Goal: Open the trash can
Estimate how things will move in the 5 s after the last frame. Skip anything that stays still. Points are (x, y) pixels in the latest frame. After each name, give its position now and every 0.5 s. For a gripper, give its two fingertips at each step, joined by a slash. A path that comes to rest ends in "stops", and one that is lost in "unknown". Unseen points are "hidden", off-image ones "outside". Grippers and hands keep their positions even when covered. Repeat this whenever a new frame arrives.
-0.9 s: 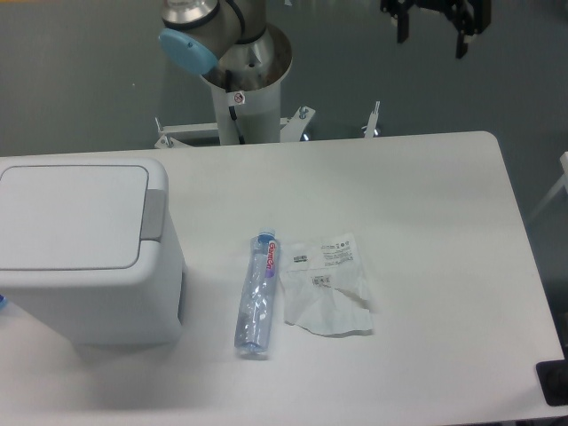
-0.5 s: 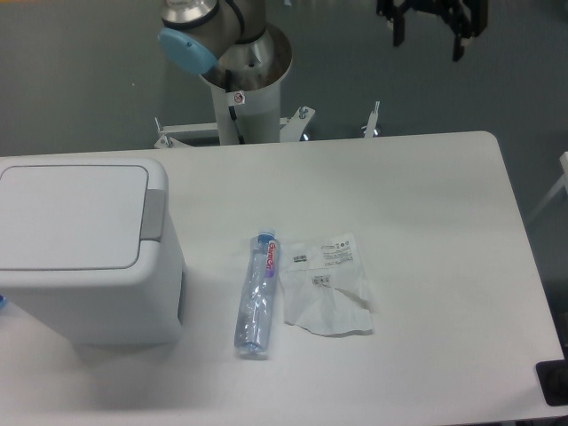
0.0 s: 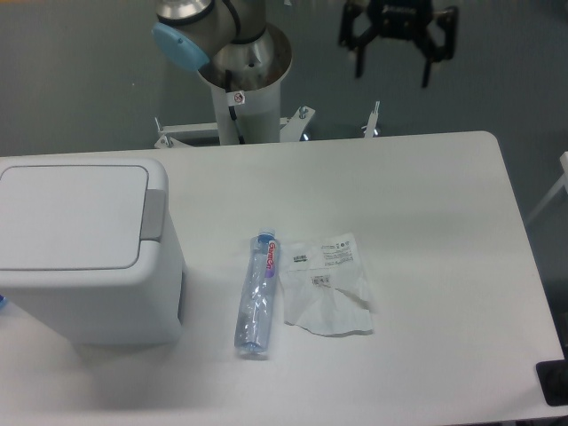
white trash can lid: (71, 217) (71, 217) (71, 217) (71, 217) (71, 217) (71, 217) (71, 217) (71, 217) (71, 217) (43, 200) (9, 180)
gripper: (421, 85)/(360, 77) (340, 144)/(275, 141) (271, 194)/(204, 191) (237, 216)/(170, 211) (226, 220)/(159, 214) (225, 225)/(159, 218) stops

